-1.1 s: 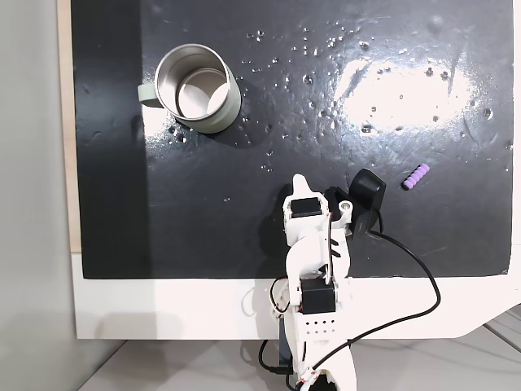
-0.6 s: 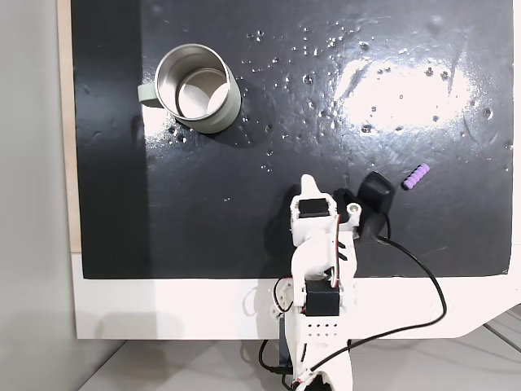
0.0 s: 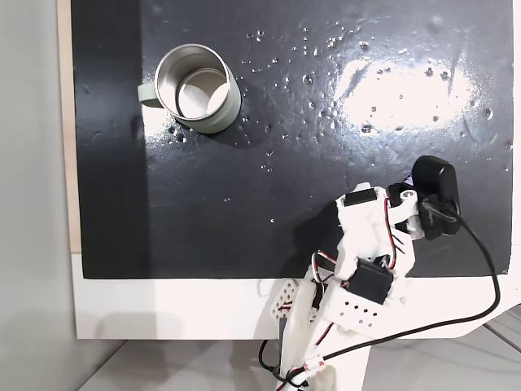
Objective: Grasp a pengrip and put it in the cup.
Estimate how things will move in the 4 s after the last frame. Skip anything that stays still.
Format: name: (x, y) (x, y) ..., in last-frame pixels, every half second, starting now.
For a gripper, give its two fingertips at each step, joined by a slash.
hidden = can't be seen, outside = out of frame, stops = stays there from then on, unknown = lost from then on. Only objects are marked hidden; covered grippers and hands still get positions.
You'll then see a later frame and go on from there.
gripper: (374, 191)/(374, 191) (421, 175)/(421, 175) (435, 174)/(427, 154) (425, 179)/(412, 157) (422, 179)/(421, 178) (401, 142)/(400, 141) (294, 124)/(293, 122) (224, 101)/(223, 100) (199, 84)/(199, 83)

